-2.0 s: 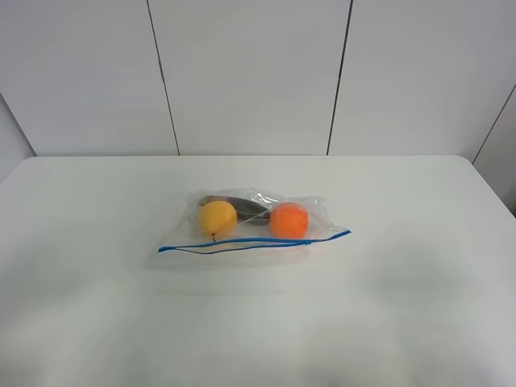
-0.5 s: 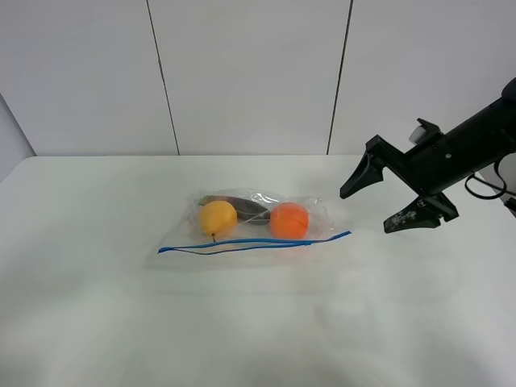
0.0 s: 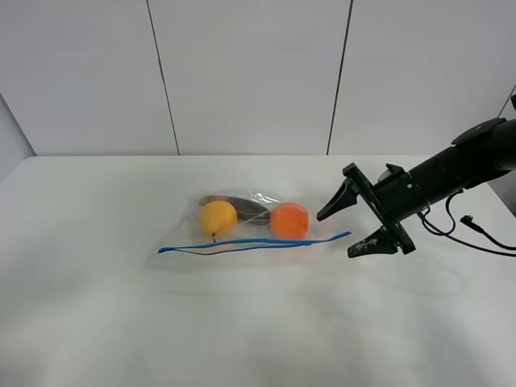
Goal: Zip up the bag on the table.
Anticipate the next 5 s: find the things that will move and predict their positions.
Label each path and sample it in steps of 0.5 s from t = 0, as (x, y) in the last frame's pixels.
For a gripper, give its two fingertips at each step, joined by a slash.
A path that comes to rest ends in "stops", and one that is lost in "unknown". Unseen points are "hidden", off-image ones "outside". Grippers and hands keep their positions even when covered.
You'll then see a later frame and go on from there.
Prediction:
clear zip bag of produce with blue zipper: (252, 223) (252, 222) (251, 220) (250, 220) (250, 220) (243, 216) (247, 210) (239, 212) stops
right gripper: (318, 219)/(349, 256) (318, 225)/(333, 246) (321, 230)/(328, 239) (321, 232)/(326, 239) (321, 232)/(324, 237) (312, 216)/(314, 220) (312, 182)/(314, 188) (299, 186)/(301, 192) stops

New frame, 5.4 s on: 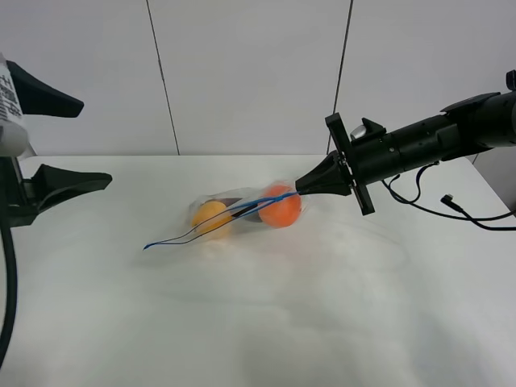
left gripper: (83, 105)/(111, 178) (165, 140)/(186, 211) (236, 168)/(249, 231) (271, 181)/(280, 225) (279, 189)/(283, 212) (282, 196)/(283, 203) (282, 198)/(283, 201) (282, 198)/(283, 201) (267, 198)/(267, 200) (244, 198)/(245, 200) (206, 207)/(207, 209)

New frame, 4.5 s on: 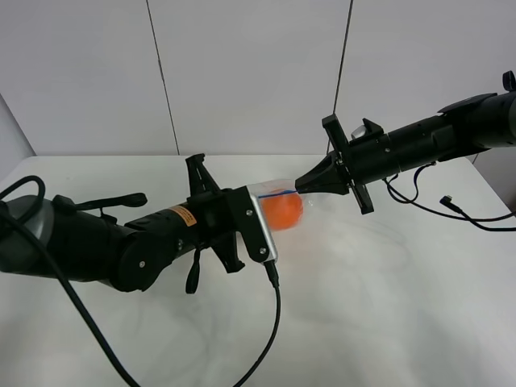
left gripper: (246, 198)/(247, 200) (208, 207)/(209, 209) (174, 211)/(175, 213) (151, 206)/(153, 210) (137, 205)/(142, 215) (124, 205)/(131, 220) (118, 209)/(130, 227) (105, 213)/(138, 221) (49, 210)/(95, 217) (9, 223)/(56, 230) outside

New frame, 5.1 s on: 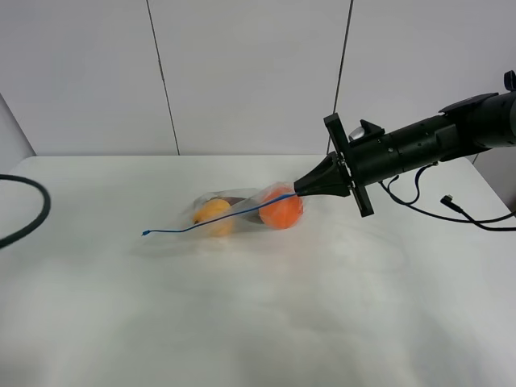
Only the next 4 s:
clear zip bag of produce with blue zipper: (240, 211) (240, 211) (242, 213) (246, 216) (250, 219) (254, 229) stops
right gripper: (294, 189)/(297, 195) (294, 189)/(297, 195) (295, 189)/(305, 201) (296, 188)/(320, 212) (297, 188)/(335, 223) (378, 180)/(433, 181) (414, 190)/(478, 189) (477, 293)/(514, 293) outside

